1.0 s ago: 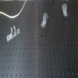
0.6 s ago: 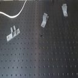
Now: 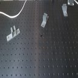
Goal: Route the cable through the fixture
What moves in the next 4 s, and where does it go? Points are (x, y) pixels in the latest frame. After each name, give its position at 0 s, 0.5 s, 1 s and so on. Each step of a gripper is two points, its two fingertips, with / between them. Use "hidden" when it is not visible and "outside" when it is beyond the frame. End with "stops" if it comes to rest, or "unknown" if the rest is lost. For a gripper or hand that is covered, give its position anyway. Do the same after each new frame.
white cable: (17, 15) (18, 14) (21, 11) (21, 11) (23, 6) (24, 6) (24, 5) stops
robot gripper: outside outside outside (63, 2)/(64, 0) (62, 4)/(63, 3) (59, 5)/(60, 4) (57, 6)/(57, 4) (57, 6)/(58, 5) (57, 7)/(58, 5)

